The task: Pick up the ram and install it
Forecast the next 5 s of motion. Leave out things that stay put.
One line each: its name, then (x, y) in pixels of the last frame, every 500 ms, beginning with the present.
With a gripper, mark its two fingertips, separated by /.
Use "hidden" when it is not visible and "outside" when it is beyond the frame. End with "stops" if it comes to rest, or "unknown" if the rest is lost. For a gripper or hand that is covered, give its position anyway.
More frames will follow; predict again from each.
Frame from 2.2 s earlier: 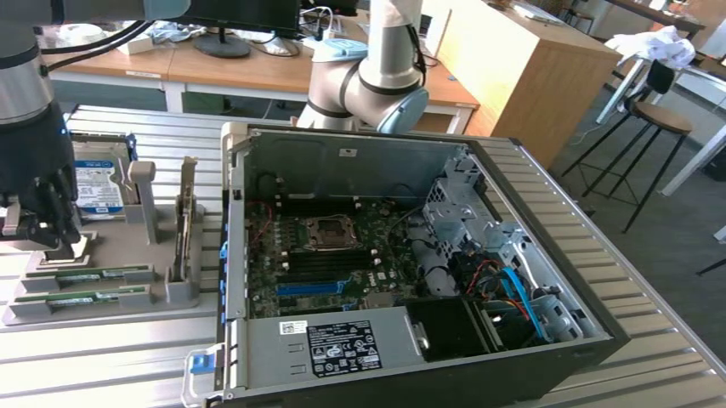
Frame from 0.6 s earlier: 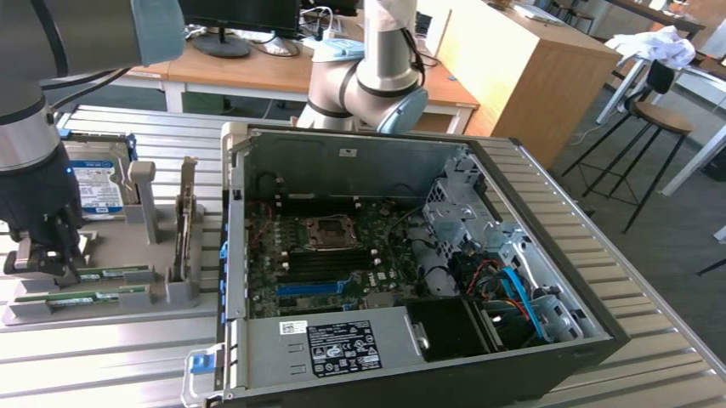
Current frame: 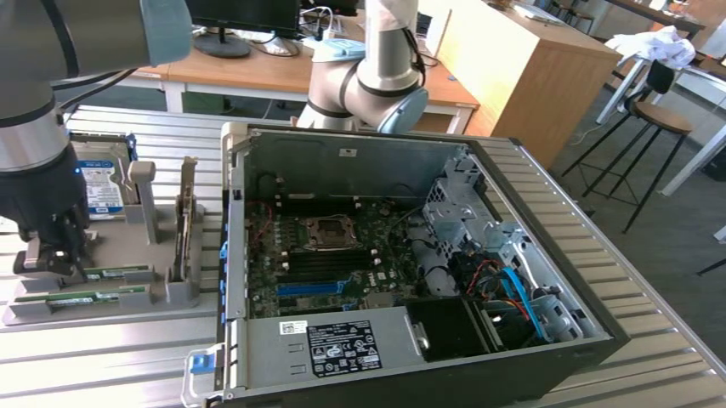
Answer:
black robot gripper: (75, 283)/(78, 265) (81, 283)/(84, 265) (86, 283)/(89, 265) (92, 282)/(94, 265) (94, 282)/(96, 265) (95, 282)/(98, 265) stops

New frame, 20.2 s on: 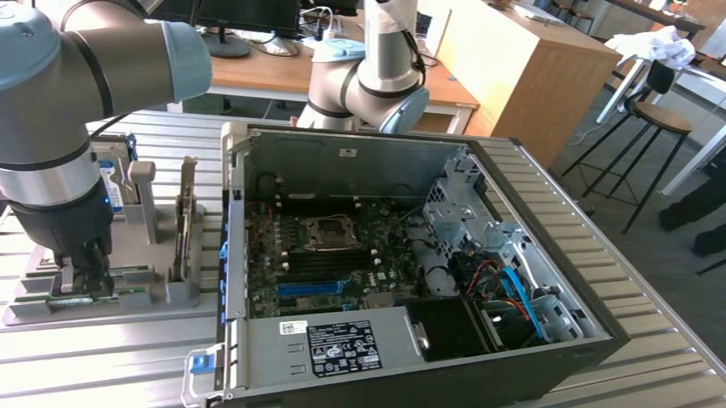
green RAM stick: (82, 298) (82, 298) (81, 298) (81, 297) (79, 295) (78, 293) (77, 289) (75, 285) (73, 280) (70, 275) (67, 271)
black robot gripper: (100, 297)/(101, 291) (100, 297)/(101, 291) (100, 297)/(101, 291) (100, 296)/(101, 290) (99, 294)/(100, 288) (99, 292)/(100, 286) (97, 288)/(98, 282) (96, 283)/(97, 278) (94, 279)/(95, 273) (92, 274)/(93, 268) (90, 269)/(91, 264)

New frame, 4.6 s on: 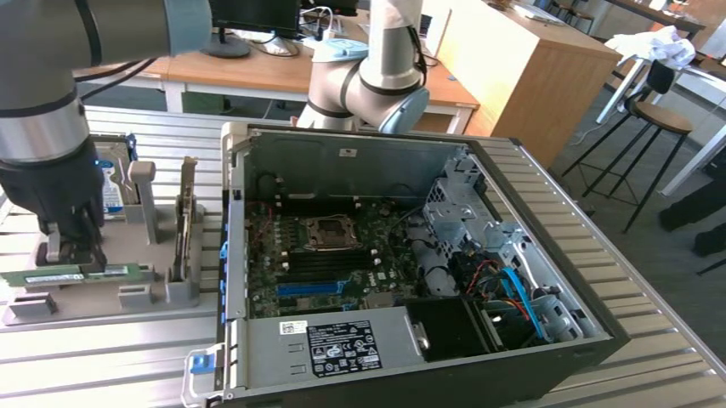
green RAM stick: (69, 274) (67, 270) (65, 265) (63, 258) (61, 251) (58, 246) (57, 239) (55, 233) (52, 227) (50, 219) (48, 212)
black robot gripper: (92, 273)/(93, 267) (90, 267)/(91, 263) (87, 261)/(89, 257) (85, 255)/(87, 250) (82, 248)/(84, 244) (80, 244)/(82, 239) (78, 238)/(81, 233) (76, 232)/(78, 228) (74, 226)/(76, 221) (71, 218)/(73, 213) (68, 210)/(70, 205)

